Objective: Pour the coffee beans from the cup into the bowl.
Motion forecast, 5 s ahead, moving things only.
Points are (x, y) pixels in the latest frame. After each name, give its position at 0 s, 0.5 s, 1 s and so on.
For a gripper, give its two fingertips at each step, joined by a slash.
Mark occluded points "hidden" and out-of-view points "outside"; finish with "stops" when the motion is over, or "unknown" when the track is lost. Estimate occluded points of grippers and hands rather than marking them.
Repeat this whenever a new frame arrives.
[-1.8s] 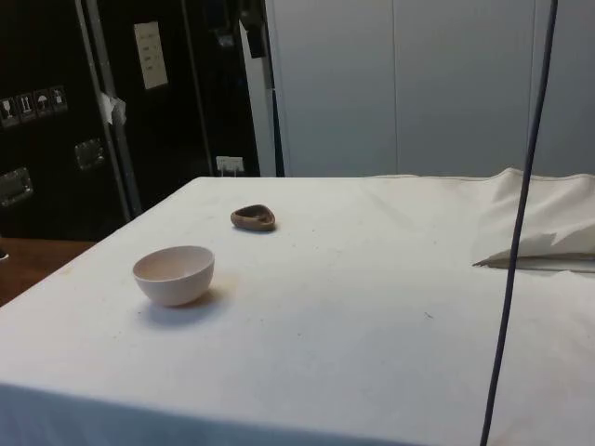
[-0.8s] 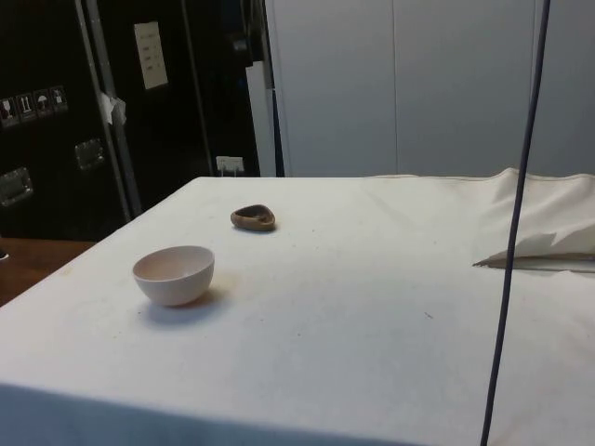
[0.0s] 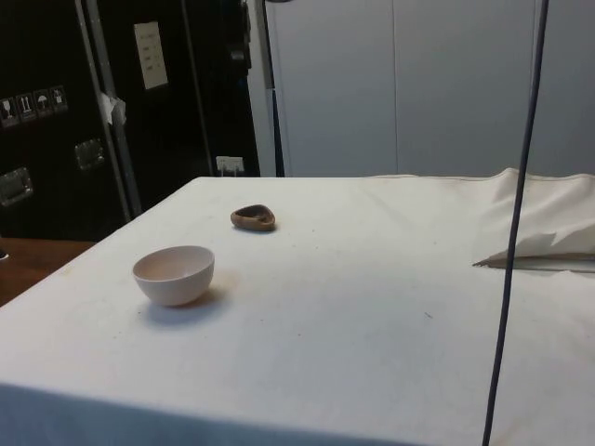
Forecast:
black two-finger gripper: (241, 76)/(245, 69) (230, 99)/(233, 90) (231, 123)/(233, 113) (237, 135)/(235, 124) (245, 144)/(239, 134) (253, 159)/(245, 149) (246, 174)/(237, 163) (245, 184)/(231, 172) (245, 191)/(228, 178) (247, 195)/(228, 184) (250, 199)/(229, 189)

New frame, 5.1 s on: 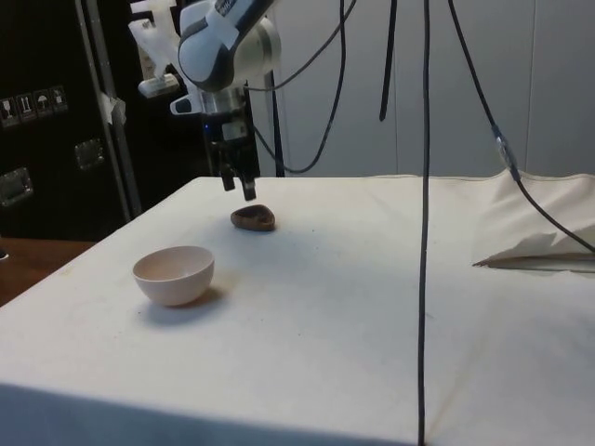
small brown cup: (253, 218) (253, 218) (253, 218) (253, 218) (253, 218) (253, 218) (253, 218) (252, 218) (252, 217) (256, 211) (262, 203)
black two-finger gripper: (251, 200)/(230, 190) (250, 206)/(228, 196) (252, 212)/(230, 202) (253, 213)/(231, 203) (254, 213)/(232, 205) (255, 214)/(232, 206) (250, 214)/(238, 210) (245, 214)/(241, 212) (244, 214)/(242, 212) (249, 208)/(246, 206) (255, 200)/(252, 198)

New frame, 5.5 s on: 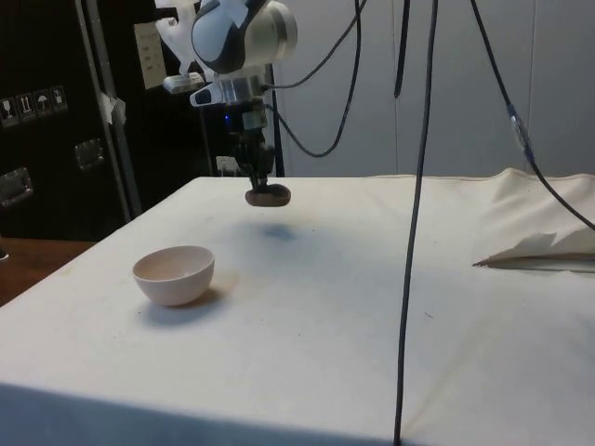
small brown cup: (268, 195) (277, 190) (286, 186) (289, 182) (288, 180) (284, 170) (279, 165) (273, 157) (268, 147) (261, 138) (252, 133)
black two-finger gripper: (261, 192)/(258, 190) (271, 188)/(269, 186) (281, 183)/(279, 181) (285, 180)/(282, 178) (284, 177)/(281, 175) (281, 168)/(278, 166) (277, 162)/(274, 160) (272, 153)/(269, 151) (266, 143)/(264, 141) (261, 134)/(259, 132) (253, 129)/(251, 126)

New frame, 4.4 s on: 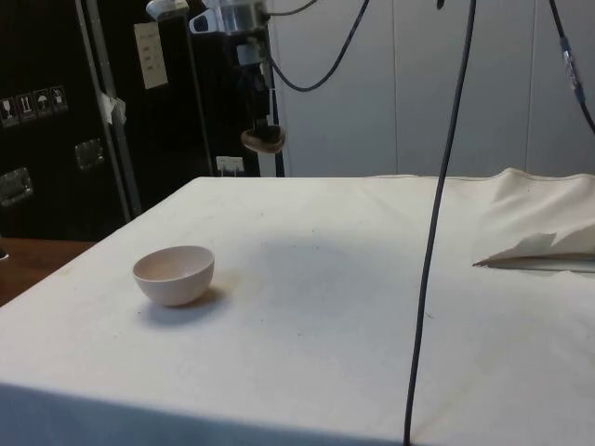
small brown cup: (263, 139) (254, 134) (244, 129) (236, 126) (228, 127) (219, 129) (207, 136) (196, 145) (188, 153) (180, 165) (174, 179)
black two-finger gripper: (262, 135)/(260, 133) (254, 130)/(252, 127) (246, 125)/(244, 122) (237, 121)/(236, 118) (229, 120)/(229, 118) (221, 122)/(220, 119) (208, 129)/(208, 126) (198, 137)/(198, 134) (190, 144)/(190, 141) (182, 155)/(182, 152) (176, 168)/(177, 165)

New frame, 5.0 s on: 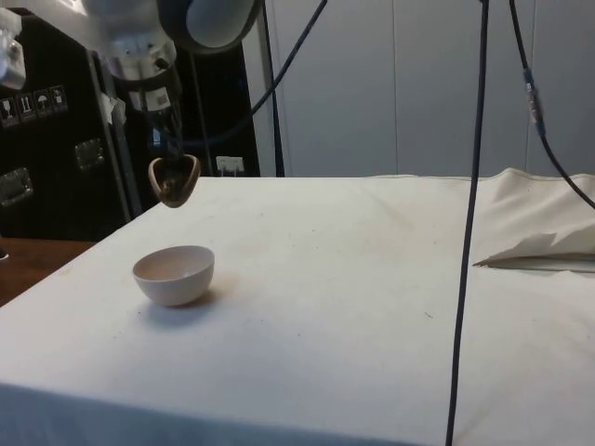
small brown cup: (174, 179) (171, 184) (168, 190) (168, 200) (169, 205) (169, 204) (168, 202) (171, 201) (174, 198) (172, 195) hidden
black two-finger gripper: (176, 168)/(177, 165) (172, 173)/(173, 170) (169, 178)/(170, 175) (169, 186)/(171, 184) (170, 191)/(172, 188) (170, 190)/(172, 188) (169, 187)/(171, 184) stops

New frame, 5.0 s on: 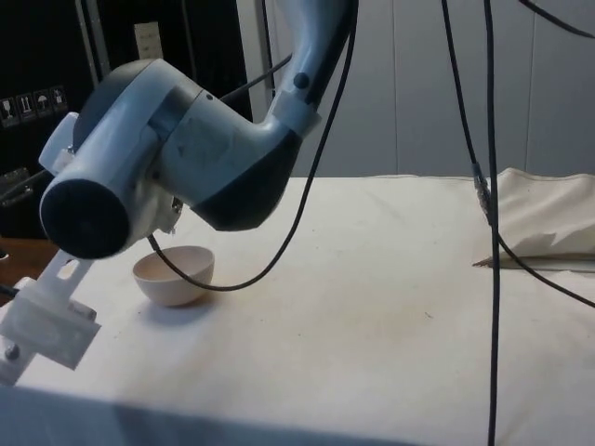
black two-finger gripper: (170, 183)/(172, 180) (172, 188)/(174, 185) (176, 193)/(178, 190) (182, 196)/(184, 193) (188, 199)/(190, 196) (189, 198)/(191, 195) (185, 191)/(186, 189) (173, 179)/(175, 176) (162, 166)/(164, 163) (155, 152)/(157, 149) (152, 134)/(154, 131)

